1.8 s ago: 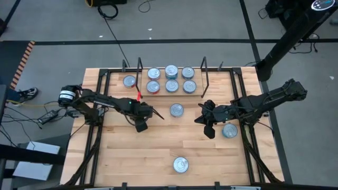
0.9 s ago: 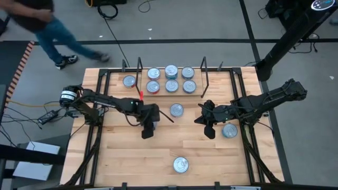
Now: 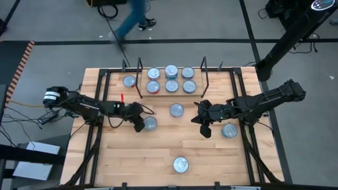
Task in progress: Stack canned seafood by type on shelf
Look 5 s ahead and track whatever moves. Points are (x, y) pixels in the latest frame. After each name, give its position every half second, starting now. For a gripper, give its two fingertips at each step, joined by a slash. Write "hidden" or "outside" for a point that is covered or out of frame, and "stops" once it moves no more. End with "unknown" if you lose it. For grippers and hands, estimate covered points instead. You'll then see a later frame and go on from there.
blue-labelled seafood can: (150, 123) (160, 129) (161, 129) (164, 132) (168, 136) (167, 136) (167, 135) (167, 135) (166, 135) stops
robot's left gripper: (144, 120)/(144, 120) (152, 124)/(152, 124) (156, 122)/(156, 122) (163, 127)/(163, 127) (162, 130)/(162, 130) (164, 130)/(164, 130) (165, 130)/(165, 130) (164, 132)/(164, 132) (163, 133)/(163, 133) (163, 133)/(163, 133) (162, 130)/(162, 130)
robot's right gripper: (192, 121)/(192, 121) (189, 123)/(189, 122) (189, 121)/(189, 121) (181, 131)/(181, 131) (177, 146)/(177, 145) (171, 144)/(171, 143) (169, 138)/(169, 138) (169, 138)/(169, 138) (168, 135)/(168, 134) (168, 132)/(168, 132) (168, 133)/(168, 131)

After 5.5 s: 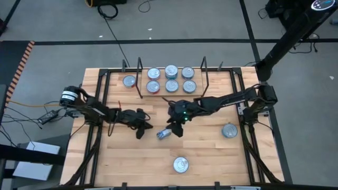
robot's right gripper: (166, 128)/(167, 123) (167, 134)/(166, 125) (167, 138)/(165, 127) (166, 137)/(163, 128) (164, 135)/(162, 126) (165, 134)/(163, 126) (166, 131)/(165, 126) (175, 94)/(176, 88) (184, 67)/(185, 62) (189, 71)/(189, 66) (188, 74)/(189, 68)

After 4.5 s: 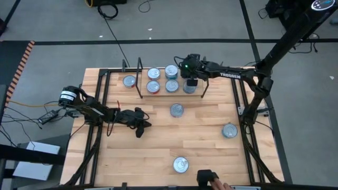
robot's left gripper: (151, 125)/(151, 125) (151, 125)/(151, 125) (151, 125)/(151, 125) (151, 125)/(151, 125) (156, 125)/(156, 125) (162, 124)/(162, 124) (170, 115)/(170, 115) (173, 114)/(173, 114) stops
robot's right gripper: (189, 71)/(189, 66) (188, 74)/(189, 68) (187, 77)/(189, 69) (185, 74)/(187, 66) (173, 78)/(173, 77) (172, 100)/(172, 100) (187, 115)/(187, 115) (201, 113)/(201, 113) stops

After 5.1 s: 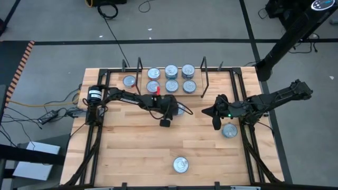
red-labelled seafood can: (178, 110) (177, 113) (179, 119) (179, 121) (178, 121) (179, 123) (179, 127) (179, 132) (177, 138) (173, 135) (174, 134)
robot's left gripper: (174, 112)/(173, 115) (174, 116)/(174, 116) (180, 118)/(180, 118) (179, 119)/(179, 119) (181, 120)/(181, 120) (173, 117)/(173, 117) (174, 125)/(174, 125) (176, 123)/(176, 123) (171, 132)/(171, 132) (174, 128)/(174, 128) (167, 139)/(167, 139)
robot's right gripper: (202, 111)/(202, 111) (201, 110)/(201, 110) (201, 110)/(201, 110) (201, 110)/(201, 110) (198, 119)/(198, 119) (195, 126)/(195, 126) (195, 127)/(195, 126) (192, 129)/(193, 127) (186, 139)/(187, 139) (185, 137)/(185, 137) (180, 131)/(180, 130)

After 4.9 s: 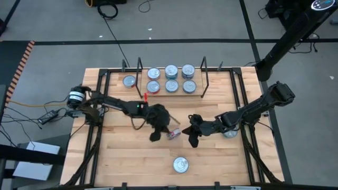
red-labelled seafood can: (174, 134) (172, 135) (170, 147) (176, 152) (179, 151) (179, 149) (178, 148) (178, 148) (177, 144) (176, 134) (176, 134)
robot's left gripper: (169, 133)/(169, 133) (173, 128)/(173, 128) (175, 134)/(175, 134) (165, 136)/(165, 136) (162, 140)/(162, 140) (163, 140)/(163, 140) (166, 141)/(166, 141) (173, 140)/(173, 140) (173, 135)/(173, 135) (174, 123)/(174, 124) (176, 122)/(176, 122)
robot's right gripper: (182, 132)/(182, 132) (182, 136)/(182, 136) (177, 134)/(177, 133) (176, 146)/(176, 146) (182, 150)/(182, 150) (182, 140)/(182, 139) (187, 151)/(187, 151) (185, 151)/(185, 151) (180, 136)/(180, 136) (181, 129)/(181, 129) (182, 134)/(183, 134)

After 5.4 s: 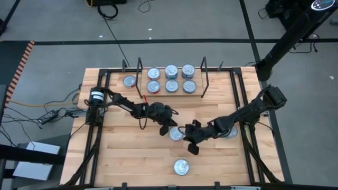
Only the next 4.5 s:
robot's left gripper: (177, 125)/(177, 125) (178, 125)/(178, 125) (178, 126)/(178, 126) (178, 127)/(178, 127) (177, 131)/(177, 131) (177, 128)/(177, 128) (170, 117)/(170, 117) (162, 122)/(162, 125) (166, 121)/(167, 130) (175, 123)/(176, 133)
robot's right gripper: (184, 140)/(184, 140) (180, 144)/(180, 144) (178, 140)/(178, 140) (175, 139)/(175, 139) (171, 132)/(171, 132) (171, 132)/(171, 132) (171, 131)/(171, 130) (170, 127)/(170, 127) (172, 128)/(172, 128) (188, 126)/(189, 125)

